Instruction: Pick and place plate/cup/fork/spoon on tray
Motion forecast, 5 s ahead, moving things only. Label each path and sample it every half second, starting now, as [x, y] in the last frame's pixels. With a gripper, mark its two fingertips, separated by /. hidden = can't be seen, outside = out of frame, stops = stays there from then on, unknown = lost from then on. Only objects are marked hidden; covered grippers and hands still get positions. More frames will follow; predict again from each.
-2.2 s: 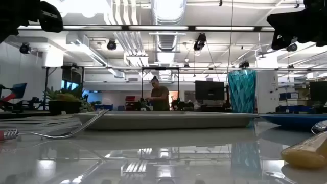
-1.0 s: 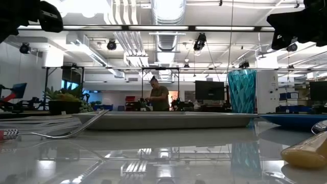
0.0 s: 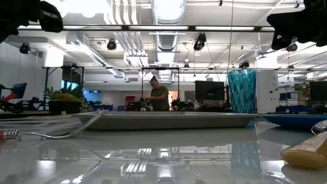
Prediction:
robot's left gripper: outside outside outside outside outside outside outside outside stops
robot's right gripper: [258, 28]/[258, 28] [258, 23]/[258, 24] [259, 15]/[258, 15] [252, 18]/[251, 19] [247, 13]/[246, 14] [229, 16]/[229, 16] [228, 37]/[229, 37] [230, 47]/[230, 47] [225, 64]/[225, 64] [222, 68]/[229, 69] [224, 78]/[226, 78]

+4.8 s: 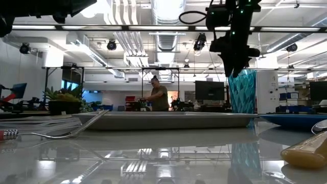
teal textured cup: [243, 98] [239, 89] [211, 81] [188, 84] [178, 93] [177, 97] stops
robot's left gripper: [94, 0]/outside outside outside outside outside outside outside [95, 1]/[95, 0] [97, 3]/[97, 3] outside [110, 2]/[110, 2]
robot's right gripper: [222, 76]/[228, 77] [223, 71]/[223, 71] [200, 60]/[200, 60] [174, 66]/[174, 66] [170, 80]/[170, 80] [168, 80]/[170, 80] [165, 68]/[168, 68] [160, 36]/[162, 38] [172, 25]/[172, 28] [192, 33]/[191, 36] [217, 17]/[214, 21]

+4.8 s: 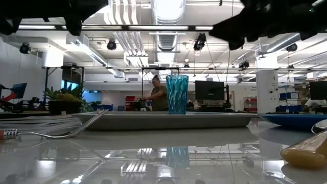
spoon with yellow handle: [315, 144] [315, 144] [315, 144] [315, 144] [315, 144] [315, 144] [311, 141] [284, 101] [225, 71] [178, 79] [188, 101]
robot's left gripper: [106, 2]/[106, 2] outside outside outside outside outside outside outside outside stops
robot's right gripper: [206, 26]/[203, 30] [227, 19]/[223, 24] [256, 0]/[246, 9] [326, 27]/[301, 37] outside/[304, 82] outside/[286, 119] [312, 134]/[300, 132] [292, 101]/[288, 101] [203, 53]/[201, 53] [171, 77]/[171, 77] [183, 101]/[182, 101]

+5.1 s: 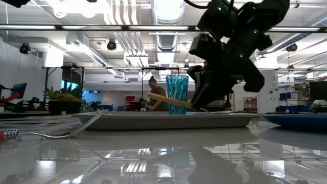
spoon with yellow handle: [191, 105] [185, 100] hidden hidden hidden hidden hidden hidden hidden hidden hidden
robot's left gripper: outside outside outside outside outside outside [153, 17]/[153, 17] [150, 93]/[150, 93] [142, 111]/[142, 111] [139, 116]/[139, 116] [135, 117]/[135, 117]
robot's right gripper: [186, 104]/[185, 104] [179, 98]/[178, 98] [160, 109]/[159, 109] [163, 117]/[162, 117] [170, 101]/[165, 101] [200, 53]/[196, 55] [212, 17]/[209, 19] [219, 11]/[218, 12] [221, 9]/[220, 10] stops

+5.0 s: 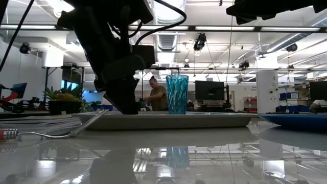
fork with red handle: [32, 132] [32, 132] [32, 132] [32, 132] [32, 132] [32, 132] [46, 113] [60, 93] [75, 74] [100, 85] [126, 96]
robot's left gripper: [135, 117]/[135, 117] [144, 95]/[144, 95] [99, 47]/[99, 47] outside outside outside outside outside [83, 72]/[82, 71] [132, 87]/[132, 87] [152, 97]/[152, 97]
robot's right gripper: [221, 9]/[220, 10] [221, 9]/[220, 10] [222, 11]/[220, 12] [222, 11]/[220, 12] [222, 11]/[220, 12] [222, 11]/[220, 12] [222, 11]/[220, 12] [222, 11]/[220, 12] [222, 12]/[221, 13] [228, 11]/[226, 12] [233, 11]/[232, 12]

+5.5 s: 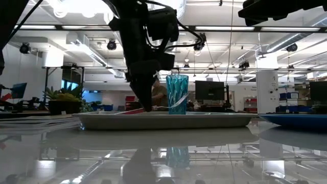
fork with red handle: [152, 108] [155, 110] [158, 112] [158, 115] [158, 118] stops
robot's left gripper: [147, 107]/[147, 107] [147, 112]/[147, 112] [153, 110]/[154, 110] [150, 112]/[151, 113] [171, 85]/[173, 84] outside outside outside outside stops
robot's right gripper: [233, 11]/[232, 12] [233, 11]/[232, 12] [233, 12]/[232, 12] [233, 12]/[232, 12] [234, 14]/[233, 15] [250, 41]/[248, 43] [309, 52]/[308, 55] outside outside [320, 121]/[317, 112] [317, 126]/[314, 121]

